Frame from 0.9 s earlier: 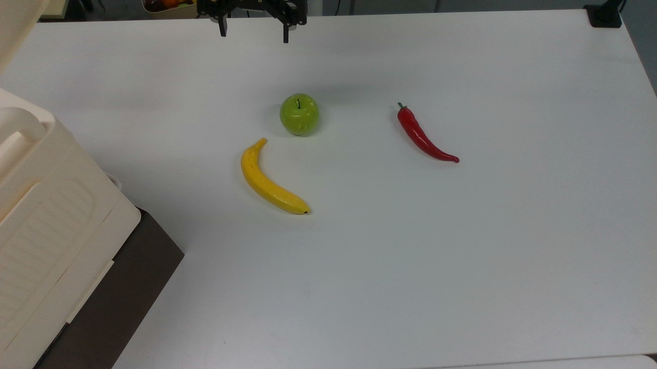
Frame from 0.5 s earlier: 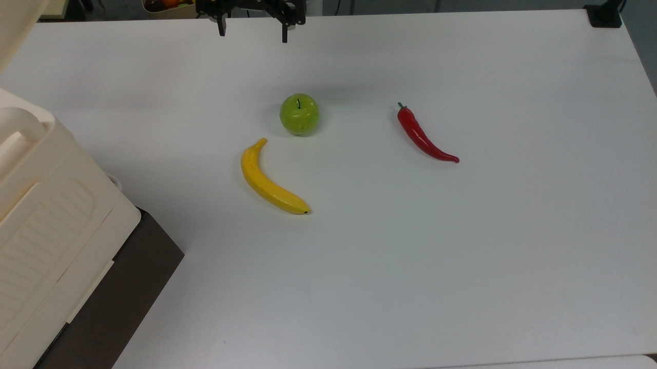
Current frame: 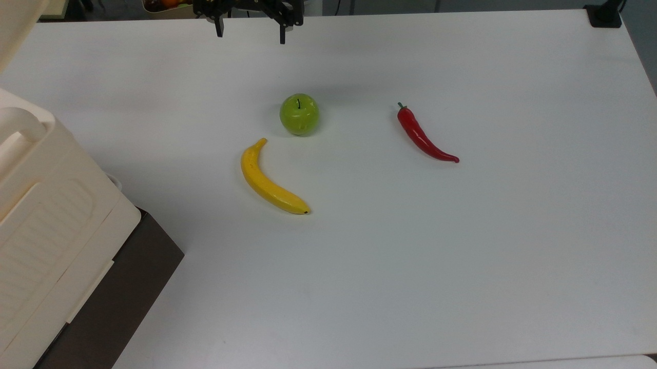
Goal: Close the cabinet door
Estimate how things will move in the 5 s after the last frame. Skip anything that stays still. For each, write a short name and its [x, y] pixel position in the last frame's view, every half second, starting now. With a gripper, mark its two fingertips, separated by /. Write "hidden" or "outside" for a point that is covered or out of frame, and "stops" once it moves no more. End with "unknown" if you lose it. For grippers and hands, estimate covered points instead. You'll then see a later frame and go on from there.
cream plastic cabinet door: [14, 27] [14, 27] [14, 27] [14, 27] [14, 27] [14, 27] [14, 27] [17, 28] [44, 44] [57, 91] hidden
gripper: [226, 43]/[282, 50] [242, 51]/[266, 54] [233, 49]/[234, 49] [141, 13]/[141, 13] outside outside outside outside [3, 4]/[4, 4] outside outside

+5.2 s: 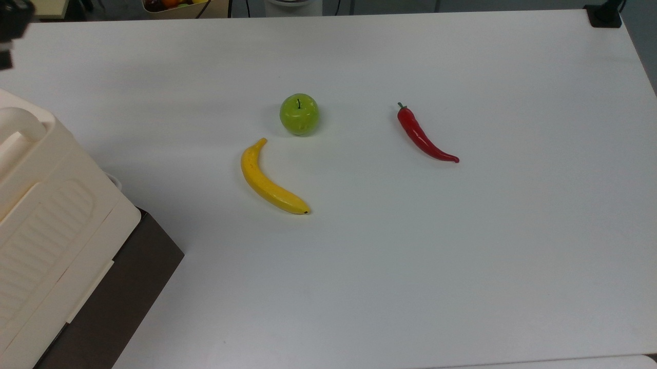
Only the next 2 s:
gripper: [8, 77]/[9, 78] [155, 76]/[156, 77] [254, 65]/[255, 65] [252, 46]/[267, 47] [225, 37]/[281, 42]

